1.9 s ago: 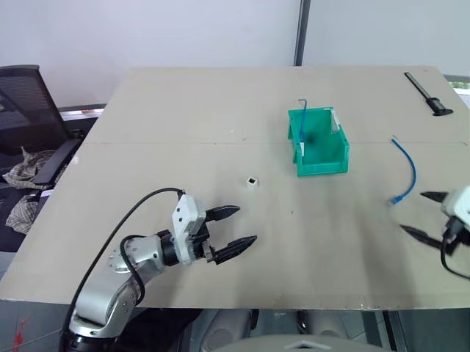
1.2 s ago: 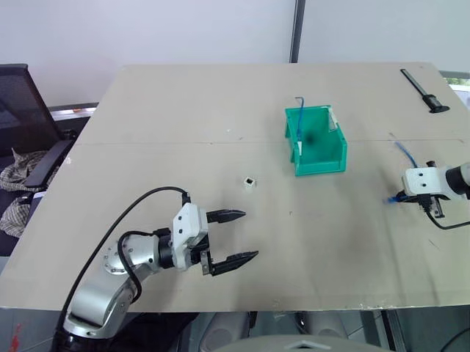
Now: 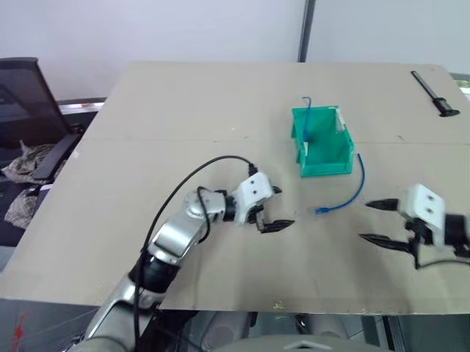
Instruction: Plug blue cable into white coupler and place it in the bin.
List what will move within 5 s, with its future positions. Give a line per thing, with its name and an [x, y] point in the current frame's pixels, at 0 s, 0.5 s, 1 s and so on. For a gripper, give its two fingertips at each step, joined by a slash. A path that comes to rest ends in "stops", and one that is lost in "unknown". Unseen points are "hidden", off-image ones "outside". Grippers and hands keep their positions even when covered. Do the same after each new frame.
blue cable: [353, 193] [353, 194] [352, 194] [352, 200] [349, 202] [351, 201] [362, 195] [374, 190] [376, 195] [377, 196] [377, 190]
white coupler: hidden hidden [252, 183] hidden hidden hidden hidden [252, 183] [252, 183] [252, 183] [258, 196]
left gripper: [282, 191]/[295, 221] [300, 199]/[307, 217] [314, 210]/[316, 214] [313, 215]/[315, 219] [311, 215]/[313, 220] [297, 209]/[301, 215] [265, 191]/[276, 203] [234, 173]/[251, 191] [240, 176]/[255, 195] [247, 177]/[260, 191] [259, 194]/[266, 202]
right gripper: [365, 205]/[358, 235] [388, 216]/[374, 245] [401, 221]/[380, 249] [371, 212]/[352, 231] [338, 204]/[326, 218] [325, 201]/[319, 210] [333, 199]/[328, 205] [340, 196]/[336, 200] [341, 201]/[336, 205] [341, 203]/[337, 207] [342, 197]/[337, 202]

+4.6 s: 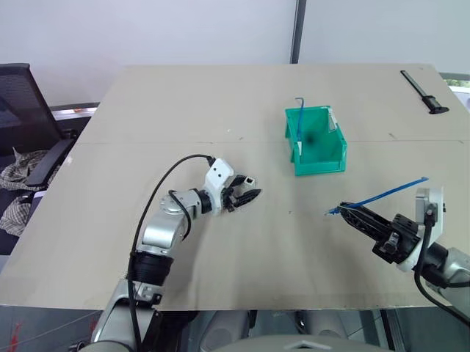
blue cable: [377, 197] [367, 184] [324, 160] [319, 169] [325, 172] [317, 172] [305, 152] [290, 126] [281, 81] [307, 94] [332, 106]
white coupler: [252, 183] [265, 200] [293, 217] [292, 218] [291, 218] [290, 219] [292, 198] [295, 171] [300, 130] [311, 152] [322, 175]
left gripper: [248, 177]/[261, 190] [266, 198]/[272, 207] [294, 213]/[298, 226] [292, 213]/[295, 227] [292, 213]/[295, 227] [292, 214]/[295, 227] [294, 195]/[298, 206] [297, 172]/[302, 180] [305, 134]/[311, 138] [311, 151]/[320, 164] [316, 168]/[329, 189]
right gripper: [342, 203]/[337, 208] [332, 196]/[328, 201] [292, 192]/[290, 198] [292, 199]/[291, 207] [298, 203]/[297, 210] [293, 208]/[292, 214] [313, 202]/[304, 216] [337, 195]/[318, 218] [363, 189]/[333, 219] [338, 171]/[321, 188] [313, 153]/[308, 158]

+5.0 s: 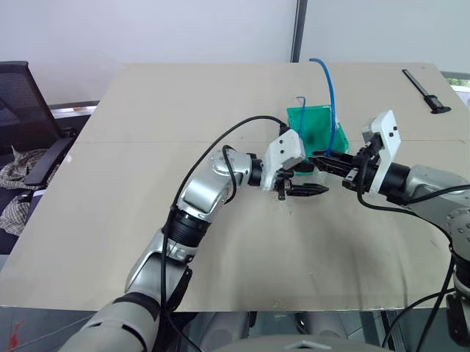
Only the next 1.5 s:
blue cable: [332, 106] [338, 92] [326, 104] [316, 117]
white coupler: [322, 175] [327, 149] [328, 145] [326, 152]
left gripper: [316, 168]/[329, 189] [261, 173]/[277, 198] [232, 173]/[253, 196] [236, 172]/[258, 194]
right gripper: [313, 153]/[308, 158] [322, 127]/[318, 132] [338, 119]/[328, 130] [361, 116]/[339, 138]

